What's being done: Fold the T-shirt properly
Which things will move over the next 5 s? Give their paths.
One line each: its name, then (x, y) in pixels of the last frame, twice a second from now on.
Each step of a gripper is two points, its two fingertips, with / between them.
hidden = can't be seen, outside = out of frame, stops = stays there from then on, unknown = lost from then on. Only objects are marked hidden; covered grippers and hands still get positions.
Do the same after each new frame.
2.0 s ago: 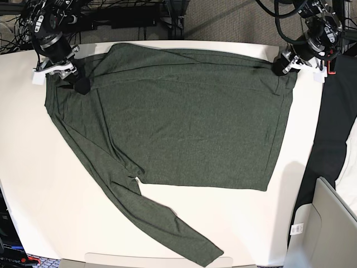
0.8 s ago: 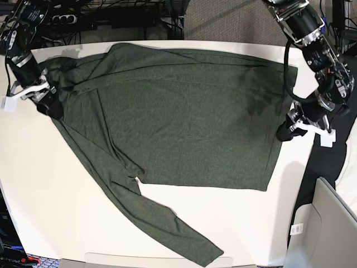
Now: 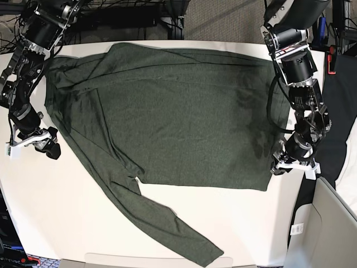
robot's left gripper: (277, 169)/(273, 172) (277, 170)/(274, 173) (276, 169)/(273, 173) (258, 168)/(254, 170) (259, 165)/(258, 165) (274, 151)/(273, 151) (278, 150)/(277, 150) (278, 150)/(277, 150) (278, 150)/(277, 150) (277, 156)/(276, 156) (276, 161)/(275, 161)
robot's right gripper: (61, 154)/(51, 149) (69, 173)/(57, 169) (68, 174)/(57, 170) (69, 175)/(57, 171) (71, 177)/(59, 173) (97, 184)/(83, 182) (104, 181)/(90, 180) (96, 178)/(83, 176) (99, 172)/(88, 170) (96, 168)/(95, 168) (95, 155)/(94, 155)

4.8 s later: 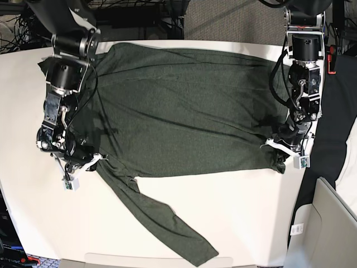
dark green long-sleeved T-shirt: (170, 121) (168, 117) (167, 114) stops
robot's left gripper: (277, 160)/(276, 160) (275, 161)/(274, 161) (290, 154)/(289, 155) (289, 144)/(288, 144) (293, 151)/(283, 153) (295, 148)/(286, 152) (305, 144)/(292, 150) (305, 144)/(293, 149) (296, 141)/(284, 146) (289, 143)/(278, 146) (283, 145)/(282, 145)
robot's right gripper: (96, 163)/(96, 163) (93, 157)/(92, 157) (87, 129)/(86, 129) (81, 126)/(80, 126) (82, 147)/(72, 147) (91, 161)/(81, 161) (102, 171)/(88, 171) (121, 166)/(100, 168) (122, 161)/(103, 162) (123, 161)/(103, 162) (120, 161)/(112, 162)

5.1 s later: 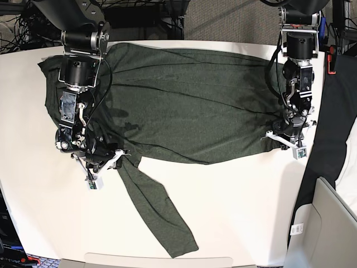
dark green long-sleeved T-shirt: (166, 112) (166, 112) (166, 112) (166, 112) (166, 110) (165, 106) (162, 100) (161, 96) stops
robot's left gripper: (283, 145)/(282, 145) (280, 143)/(279, 143) (280, 143)/(279, 143) (280, 143)/(279, 143) (287, 147)/(286, 148) (304, 138)/(303, 139) (307, 131)/(306, 131) (307, 125)/(306, 126) (301, 111)/(300, 111) (296, 117)/(294, 118) (280, 122)/(275, 123)
robot's right gripper: (121, 161)/(115, 162) (117, 165)/(116, 165) (121, 155)/(104, 156) (120, 157)/(119, 157) (125, 145)/(124, 145) (106, 118)/(105, 118) (89, 103)/(88, 103) (71, 104)/(70, 104) (65, 105)/(64, 105) (65, 104)/(64, 104) (69, 104)/(68, 105)

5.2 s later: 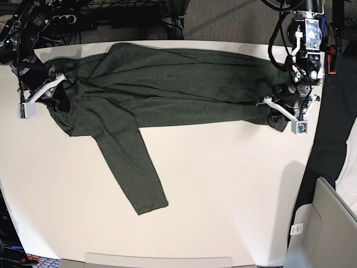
dark green long-sleeved T-shirt: (161, 97) (161, 97) (161, 97) (161, 97) (161, 96) (161, 95) (162, 93) (163, 90) stops
robot's left gripper: (285, 118)/(274, 119) (307, 123)/(294, 127) (310, 124)/(297, 128) (310, 124)/(297, 128) (310, 124)/(296, 128) (310, 124)/(297, 128) (310, 124)/(296, 128) (315, 123)/(302, 128) (314, 123)/(301, 127) (313, 120)/(300, 124) (310, 119)/(297, 123)
robot's right gripper: (69, 106)/(67, 106) (78, 134)/(68, 135) (111, 170)/(100, 172) (116, 174)/(106, 175) (124, 162)/(114, 164) (135, 156)/(134, 157) (138, 144)/(137, 144) (181, 116)/(180, 116) (206, 92)/(205, 93) (182, 91)/(169, 106) (175, 120)/(160, 132)

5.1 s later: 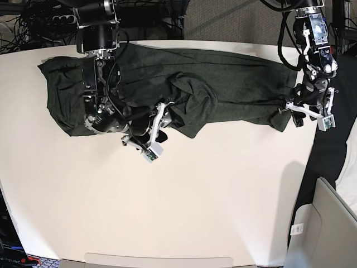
robot's right gripper: (181, 120)/(167, 132) (190, 116)/(187, 119) (196, 118)/(196, 119) (185, 129)/(170, 138) (188, 129)/(172, 138) (191, 129)/(190, 130) (206, 132)/(205, 132) (190, 145)/(183, 149) (195, 134)/(185, 141) (191, 127)/(182, 134) (199, 117)/(190, 125)

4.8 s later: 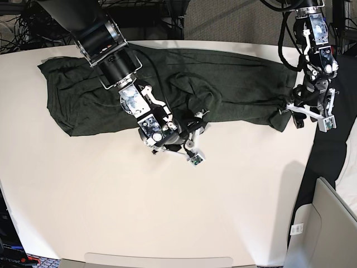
robot's left gripper: (310, 120)/(297, 124) (310, 120)/(297, 124) (310, 120)/(297, 124) (310, 120)/(297, 124) (310, 120)/(297, 124) (313, 117)/(299, 122) (313, 102)/(296, 102) (313, 98)/(296, 98) (299, 96)/(281, 95) (295, 97)/(277, 96) (304, 101)/(287, 103)
robot's right gripper: (196, 122)/(187, 130) (195, 119)/(192, 121) (209, 116)/(208, 117) (231, 95)/(231, 96) (246, 89)/(242, 95) (230, 107)/(221, 118) (202, 97)/(194, 109) (193, 98)/(184, 109) stops

